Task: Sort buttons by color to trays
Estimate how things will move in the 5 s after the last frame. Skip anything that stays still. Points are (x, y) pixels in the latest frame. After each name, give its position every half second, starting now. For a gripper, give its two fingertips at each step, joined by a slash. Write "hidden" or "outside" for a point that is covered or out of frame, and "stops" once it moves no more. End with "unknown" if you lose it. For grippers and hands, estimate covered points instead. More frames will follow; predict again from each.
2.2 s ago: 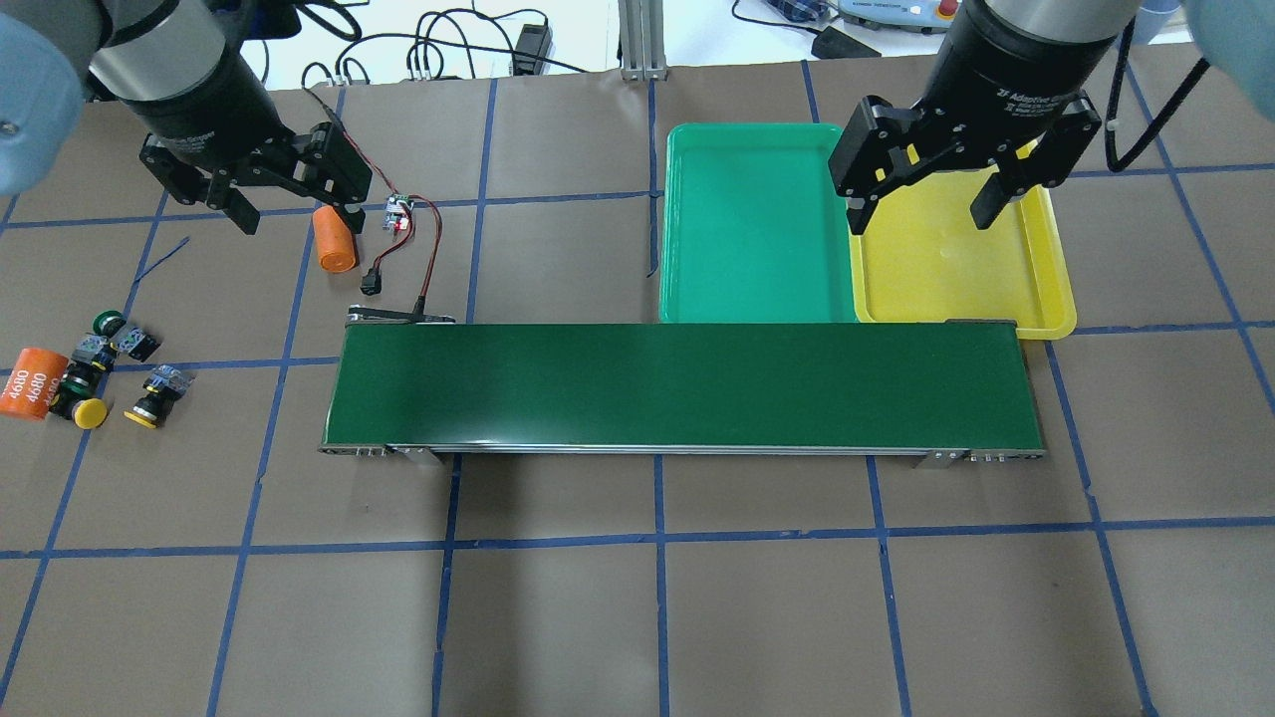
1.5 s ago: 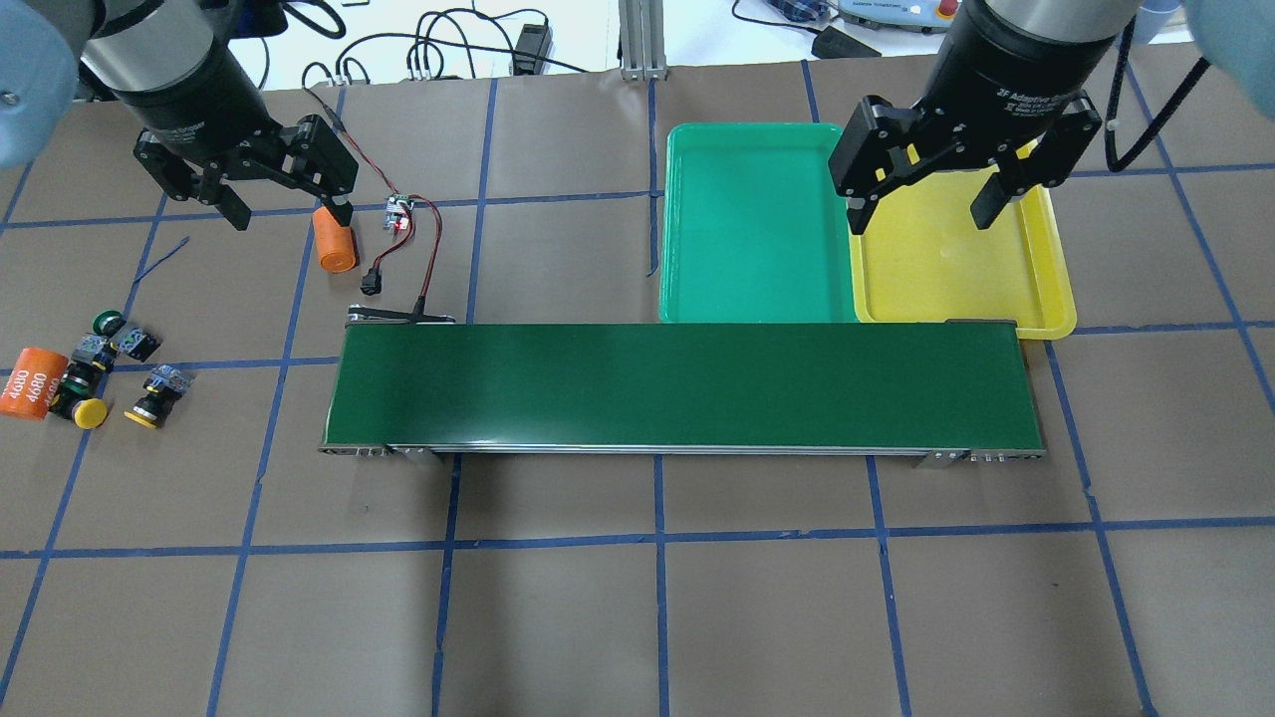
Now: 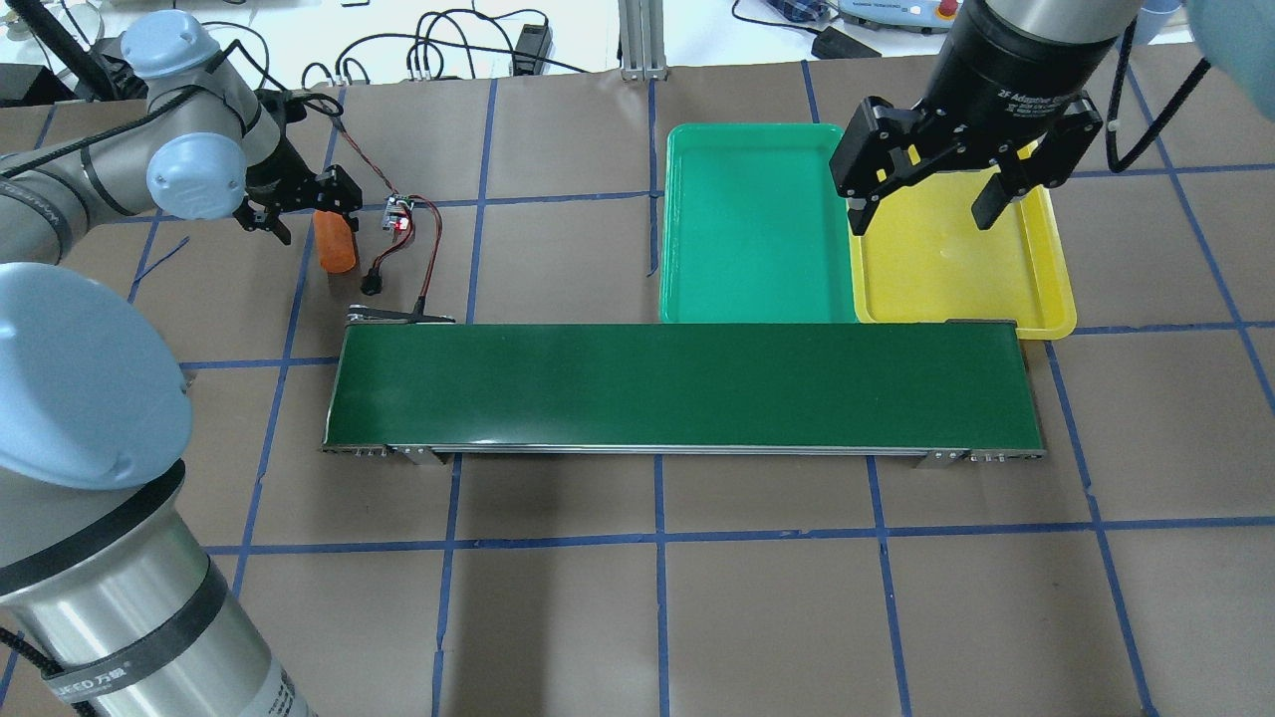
plain orange cylinder: (335, 239) (335, 239) (310, 228) (317, 258) (359, 311) (386, 356) (400, 370) (415, 377) (430, 384) (444, 390) (457, 383)
robot's left gripper: (297, 247)/(358, 235) (319, 255)/(362, 246) (316, 244)/(330, 243) (325, 279)/(338, 283) (380, 331)/(387, 342) (414, 374)/(415, 388) (427, 387)/(428, 402) (436, 386)/(437, 402) (441, 382)/(441, 419) (441, 378)/(442, 427) (415, 342)/(422, 412)

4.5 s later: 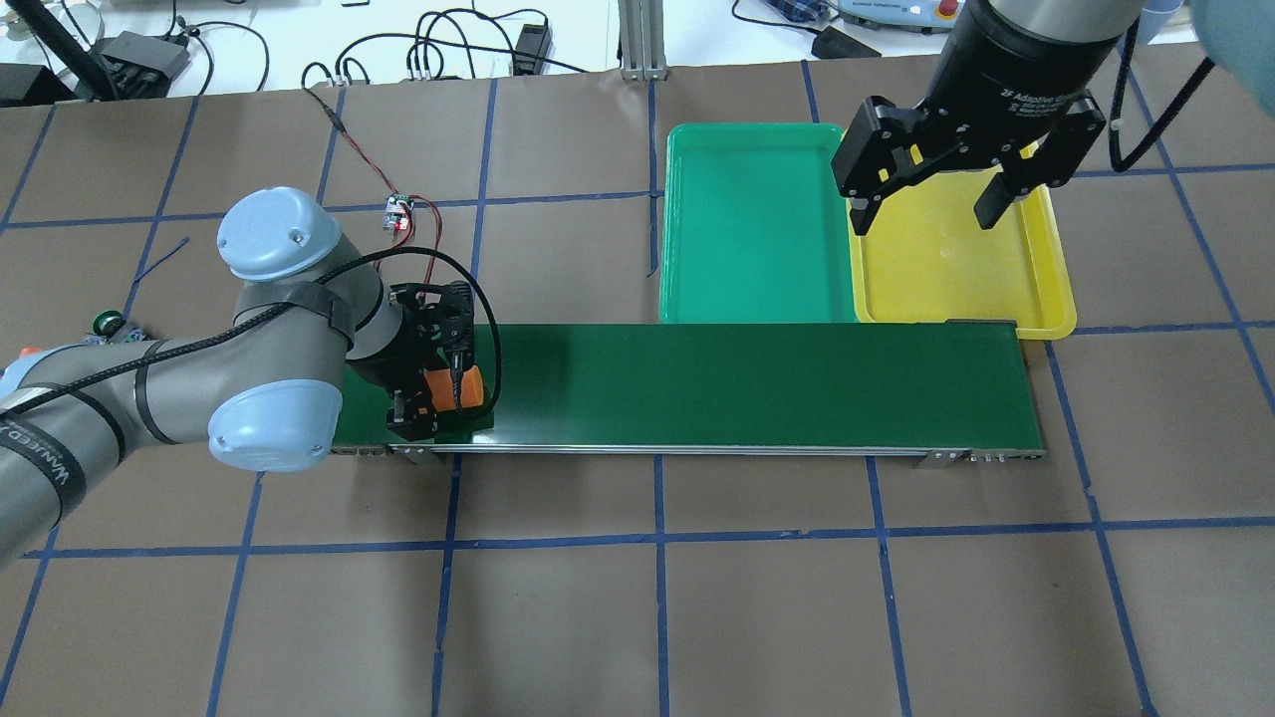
plain orange cylinder: (444, 390) (457, 383) (469, 377) (479, 378) (493, 378) (511, 378) (528, 378) (542, 378) (556, 378) (570, 378) (584, 378)
orange cylinder with white print: (32, 384) hidden hidden hidden (32, 384) (32, 384) (31, 384) (30, 384) (33, 368) (38, 341) (161, 297)
robot's left gripper: (441, 377)/(442, 427) (414, 341)/(421, 412) (245, 307)/(274, 372) (113, 307)/(173, 346) (7, 320)/(87, 328) outside/(58, 370) outside/(63, 392) outside/(54, 389) (12, 389)/(50, 383) (20, 352)/(61, 345) (141, 304)/(180, 287)

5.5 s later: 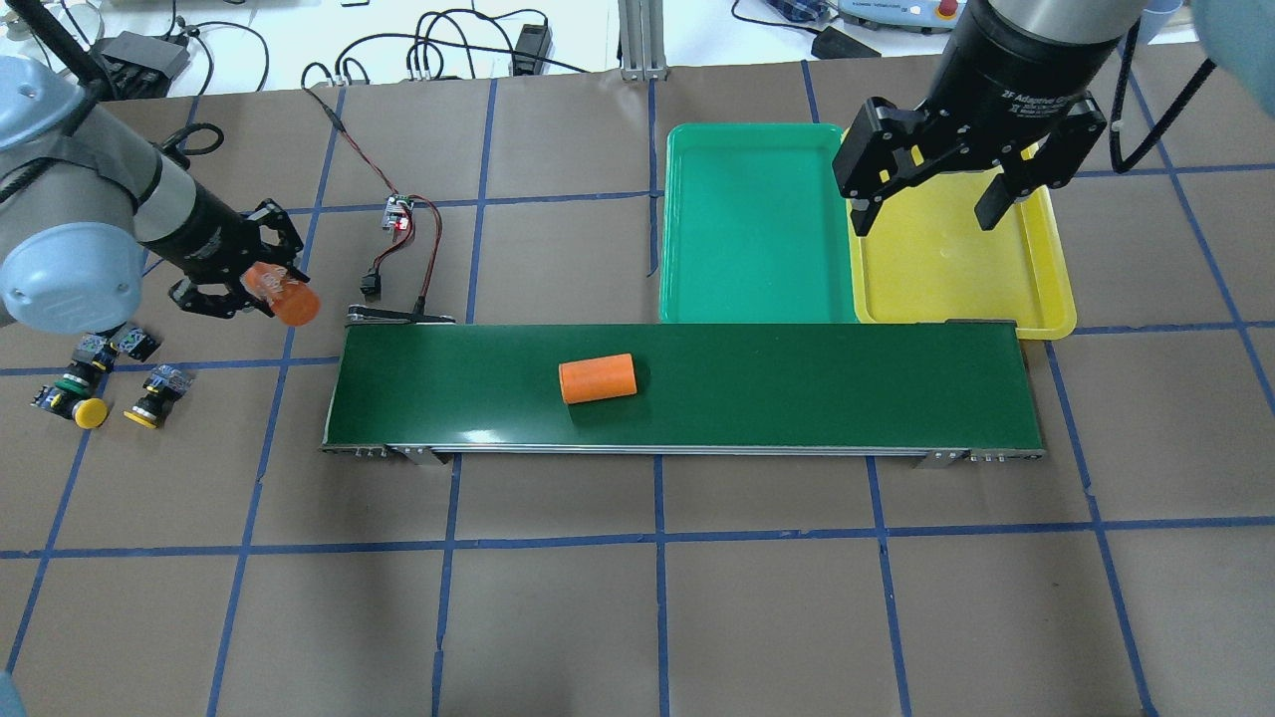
plain orange cylinder: (598, 378) (605, 378) (624, 378) (639, 378) (655, 378) (671, 378) (685, 378) (700, 378) (714, 378) (731, 378) (747, 378)
orange cylinder with white print: (281, 293) (359, 307) (391, 353) (410, 367) (426, 367) (438, 370) (453, 369) (468, 369) (483, 368) (499, 368) (515, 368)
yellow push button: (157, 396) (157, 396) (157, 396) (157, 396) (157, 396) (157, 396) (157, 396) (157, 396) (157, 396) (157, 396) (165, 371)
robot's left gripper: (268, 312)/(298, 283) (382, 344)/(405, 310) (381, 382)/(405, 348) (385, 388)/(412, 349) (302, 377)/(362, 321) (139, 368)/(220, 336) (85, 368)/(163, 366) (121, 368)/(183, 383) (128, 376)/(180, 396) (149, 388)/(184, 400) (167, 370)/(186, 377)

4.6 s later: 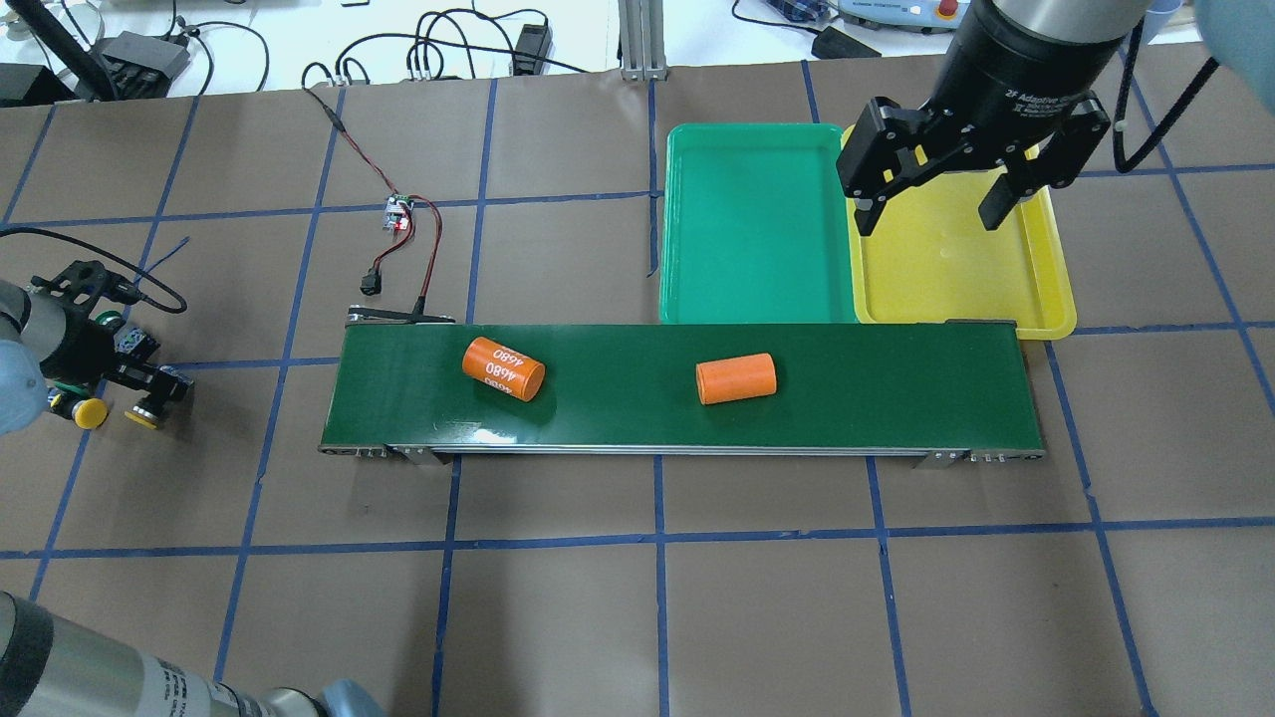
plain orange cylinder: (735, 378) (752, 378) (767, 378) (783, 378) (799, 378) (816, 378) (833, 378) (849, 378) (866, 378) (882, 378) (897, 378)
orange cylinder with white print: (504, 368) (519, 368) (534, 369) (549, 370) (564, 370) (580, 370) (596, 370) (610, 370) (626, 370) (642, 370) (658, 370)
yellow push button: (157, 396) (168, 362) (240, 354) (317, 350) (395, 345) (412, 353) (424, 361) (439, 361) (454, 361) (470, 363) (485, 363)
robot's left gripper: (159, 388)/(184, 397) (172, 356)/(191, 365) (254, 313)/(277, 319) (356, 316)/(381, 315) (396, 338)/(421, 335) (394, 354)/(422, 352) (364, 357)/(430, 351) (303, 311)/(379, 297) (157, 309)/(231, 285) (87, 331)/(158, 305) (75, 354)/(137, 314)
robot's right gripper: (865, 225)/(979, 222) (864, 225)/(978, 222) (864, 225)/(978, 222) (865, 226)/(979, 222) (863, 231)/(976, 225) (869, 256)/(977, 248) (873, 292)/(973, 280) (869, 337)/(958, 316) (889, 350)/(954, 304) (934, 354)/(964, 287) (938, 386)/(945, 313)

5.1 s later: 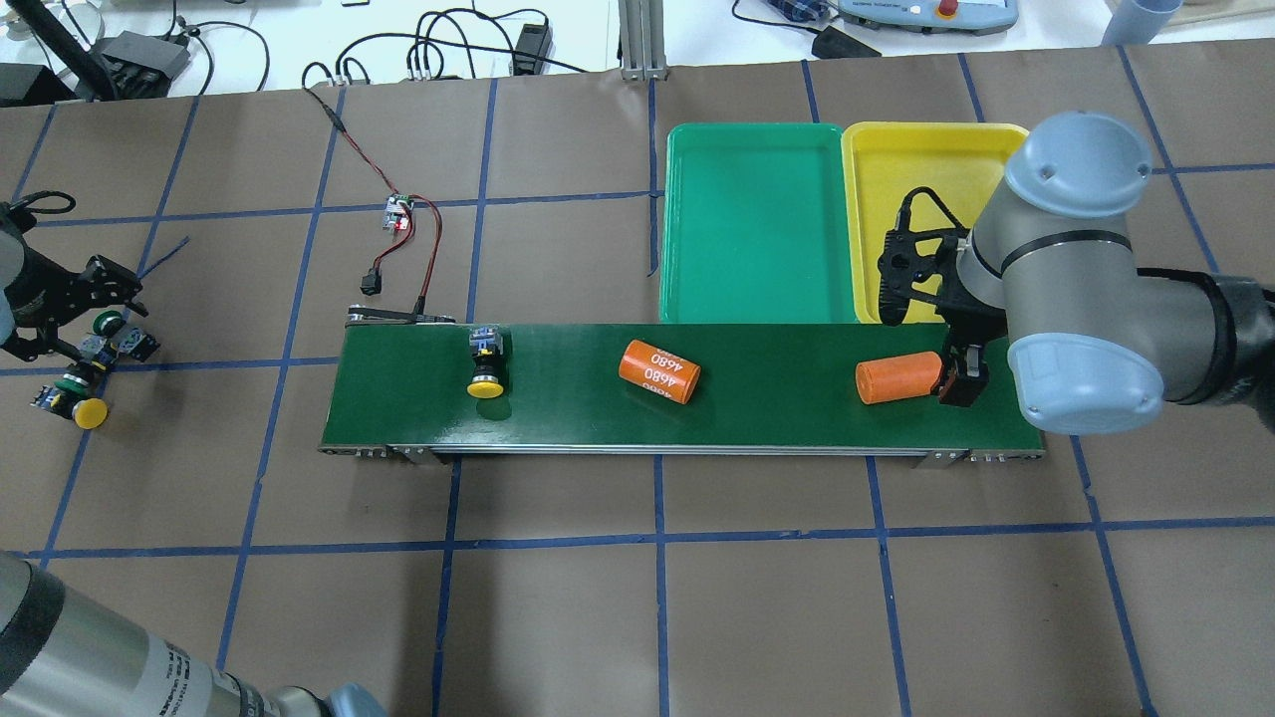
plain orange cylinder: (898, 378) (915, 378) (931, 378) (946, 378) (959, 378) (973, 378) (988, 378) (1001, 378) (1016, 378) hidden hidden
orange cylinder with white print: (659, 370) (674, 370) (689, 370) (703, 370) (718, 370) (732, 372) (747, 371) (760, 370) (776, 370) (791, 370) (806, 370)
yellow push button: (486, 363) (501, 363) (515, 363) (529, 363) (542, 363) (557, 363) (570, 363) (583, 363) (599, 363) (613, 363) (628, 363)
green push button: (125, 335) (125, 335) (123, 334) (121, 332) (118, 331) (156, 323) (228, 319) (301, 341) (360, 364) (382, 364) (403, 364)
robot's left gripper: (78, 356)/(139, 316) (100, 370)/(154, 328) (124, 366)/(154, 341) (109, 368)/(155, 329) (123, 364)/(155, 337) (154, 343)/(182, 324) (235, 350)/(266, 335) (318, 376)/(350, 368) (357, 391)/(389, 385) (355, 387)/(396, 380) (203, 348)/(279, 320)
robot's right gripper: (938, 387)/(944, 314) (916, 382)/(941, 313) (890, 376)/(950, 331) (855, 366)/(934, 350) (836, 359)/(918, 347) stops

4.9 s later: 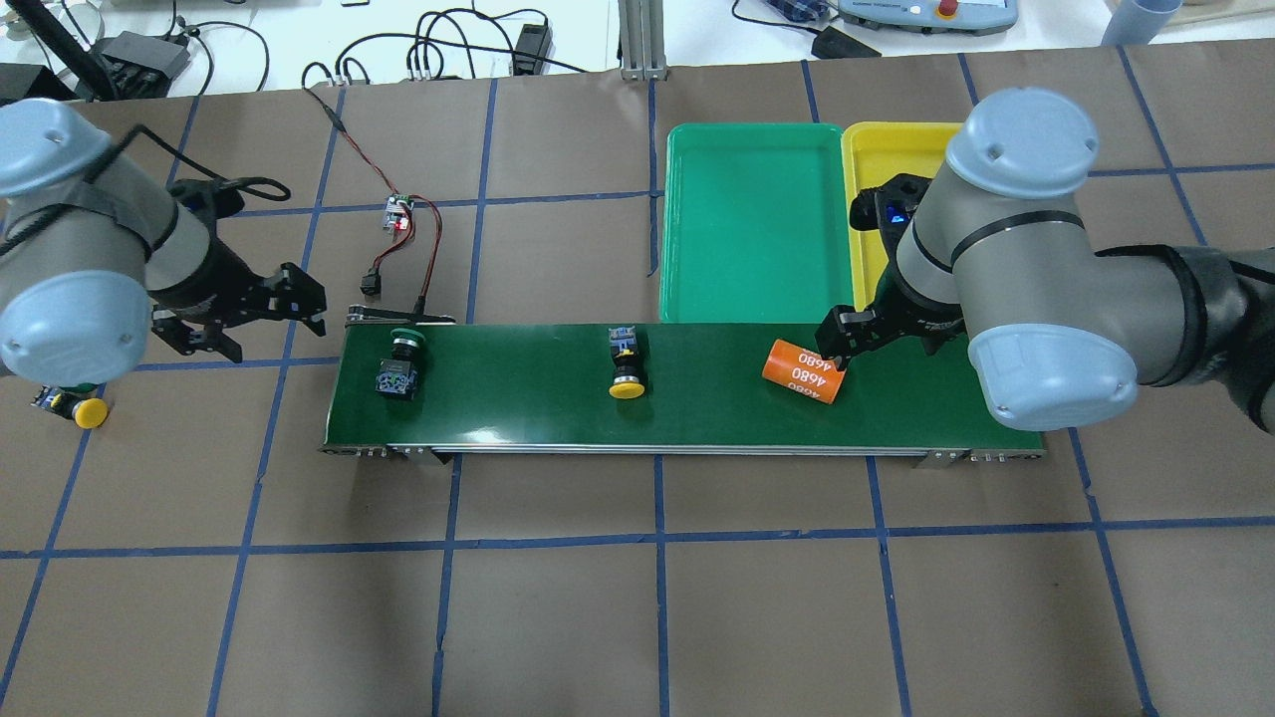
orange cylinder with white print: (803, 370) (820, 370) (837, 370) (854, 370) (871, 370) (886, 370) (900, 370) (915, 370) (930, 370) (943, 370) (957, 369)
yellow push button: (626, 363) (641, 363) (656, 363) (672, 363) (688, 363) (703, 363) (717, 363) (732, 363) (746, 363) (760, 363) (773, 363)
green push button: (400, 364) (416, 364) (431, 364) (447, 364) (463, 364) (477, 365) (491, 366) (505, 366) (519, 366) (532, 366) (544, 366)
green push button: (80, 363) (80, 363) (80, 363) (80, 363) (80, 363) (90, 348) (137, 315) (193, 294) (291, 332) (365, 362) (384, 366)
robot's left gripper: (233, 355)/(309, 329) (97, 313)/(173, 289) (37, 329)/(107, 312) (27, 351)/(96, 342) (44, 366)/(108, 355) (72, 369)/(100, 364) (88, 330)/(118, 322) (210, 299)/(241, 292) (336, 344)/(366, 338) (366, 367)/(397, 361) (331, 343)/(395, 329)

